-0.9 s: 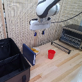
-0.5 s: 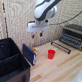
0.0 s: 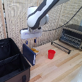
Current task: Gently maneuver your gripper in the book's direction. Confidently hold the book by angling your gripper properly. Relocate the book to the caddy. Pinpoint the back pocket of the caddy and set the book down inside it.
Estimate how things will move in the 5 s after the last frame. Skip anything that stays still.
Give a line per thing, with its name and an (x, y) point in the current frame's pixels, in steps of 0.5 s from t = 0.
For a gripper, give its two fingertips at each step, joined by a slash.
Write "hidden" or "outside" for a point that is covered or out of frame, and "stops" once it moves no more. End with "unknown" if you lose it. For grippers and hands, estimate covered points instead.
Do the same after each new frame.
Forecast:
dark blue book: (29, 54) (29, 54) (29, 54) (29, 54) (29, 54) (28, 49) (26, 40) (25, 34) (24, 29) (20, 27) (14, 28)
gripper: (35, 42)/(28, 43) (31, 47)/(24, 49) (30, 50)/(23, 52) (29, 50)/(23, 52) (27, 51)/(26, 51) (27, 46)/(25, 46) (25, 36)/(23, 37) (26, 29)/(24, 29) (28, 24)/(25, 24) (25, 22)/(23, 21) (18, 24)/(16, 23)

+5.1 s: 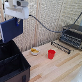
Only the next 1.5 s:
dark blue book: (12, 29) (6, 35) (2, 41) (2, 44)
gripper: (16, 24)/(14, 24) (9, 30)/(7, 29) (2, 37)/(0, 36) (4, 40)/(2, 39)

